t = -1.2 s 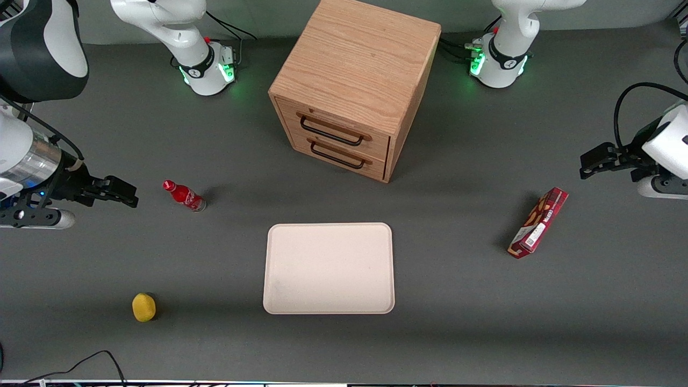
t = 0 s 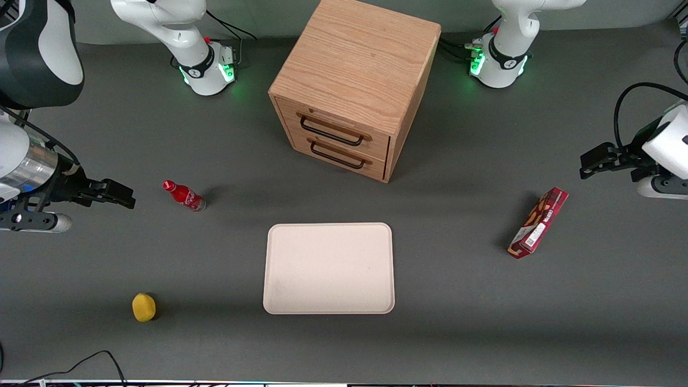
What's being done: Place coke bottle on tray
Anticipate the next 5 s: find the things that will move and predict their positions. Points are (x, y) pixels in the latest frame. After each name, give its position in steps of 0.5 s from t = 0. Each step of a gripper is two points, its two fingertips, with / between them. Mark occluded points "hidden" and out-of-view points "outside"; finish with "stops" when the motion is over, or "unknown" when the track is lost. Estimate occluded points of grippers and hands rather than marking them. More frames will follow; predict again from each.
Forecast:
red coke bottle: (185, 196) (185, 196) (185, 196) (185, 196) (185, 196) (185, 196) (185, 196) (185, 196) (187, 195) (190, 194) (197, 206)
gripper: (93, 202)/(132, 204) (93, 202)/(132, 204) (114, 213)/(150, 215) (133, 221)/(166, 222) (144, 200)/(176, 200) (150, 194)/(175, 193) (164, 193)/(178, 192) (162, 192)/(181, 191) (169, 191)/(177, 191) (171, 191)/(179, 191) (169, 201)/(178, 201)

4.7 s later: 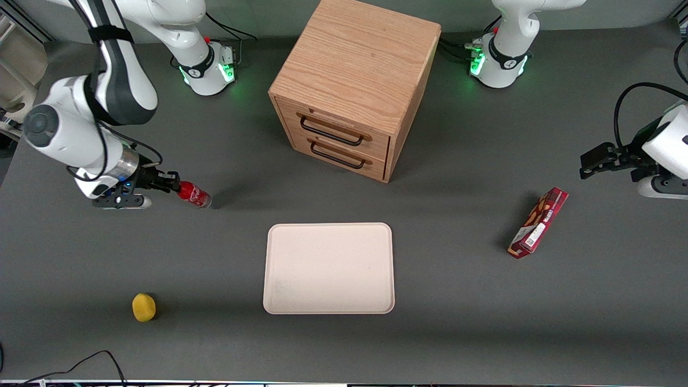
red coke bottle: (191, 193) (210, 216) (255, 244) (266, 269) (272, 275) (278, 281) stops
gripper: (170, 189)/(179, 189) (186, 215)/(195, 216) (237, 245)/(247, 245) (251, 267)/(261, 268) (261, 276)/(271, 277) (262, 278)/(272, 279) (256, 278)/(279, 281) (216, 272)/(251, 277) (155, 246)/(190, 252) (131, 207)/(164, 214) (84, 201)/(116, 209)

